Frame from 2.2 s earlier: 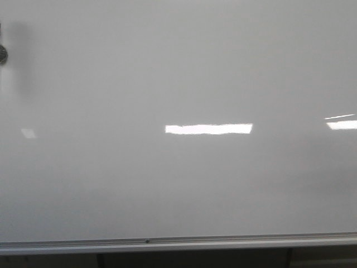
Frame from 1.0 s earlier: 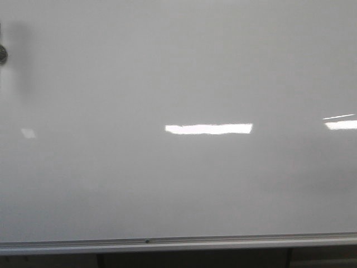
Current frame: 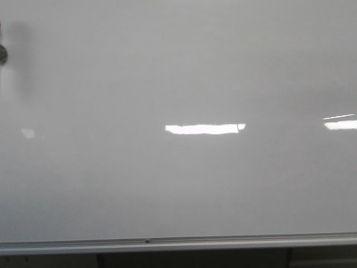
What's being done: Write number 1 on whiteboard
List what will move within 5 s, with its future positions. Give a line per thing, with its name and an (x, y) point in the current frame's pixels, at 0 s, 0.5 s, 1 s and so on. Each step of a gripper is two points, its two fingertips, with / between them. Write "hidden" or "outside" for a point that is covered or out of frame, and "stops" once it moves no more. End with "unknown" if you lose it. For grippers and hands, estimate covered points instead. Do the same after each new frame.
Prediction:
black and white whiteboard marker: (1, 55) (1, 55) (1, 55) (1, 55) (1, 55) (1, 55) (1, 55) (1, 55) (0, 55) (0, 26) (28, 16)
left gripper: outside outside outside outside outside outside (6, 37)/(5, 71) (12, 45)/(5, 76) (12, 47)/(0, 77) outside outside

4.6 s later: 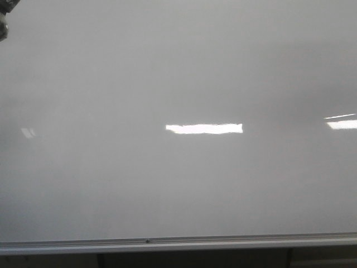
black and white whiteboard marker: (1, 20) (34, 15) (68, 11) (90, 8) (91, 6) (93, 4) hidden hidden hidden hidden (356, 16)

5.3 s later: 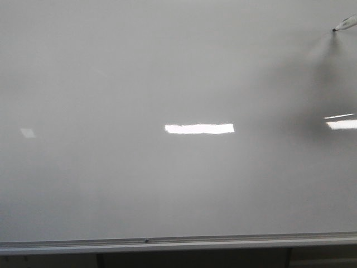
black and white whiteboard marker: (356, 19) (356, 66) (356, 16) (325, 3) (334, 1) (341, 2) hidden hidden hidden (1, 14) (13, 39)
left gripper: outside outside outside outside outside (302, 16)/(259, 11) outside outside outside outside (28, 36)/(19, 54)

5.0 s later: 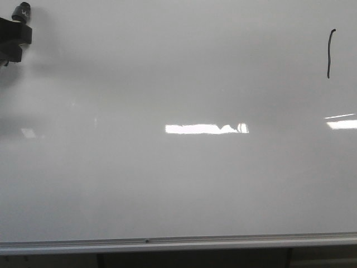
left gripper: (28, 36)/(19, 54) (28, 50)/(27, 68) outside outside outside outside outside outside outside outside outside

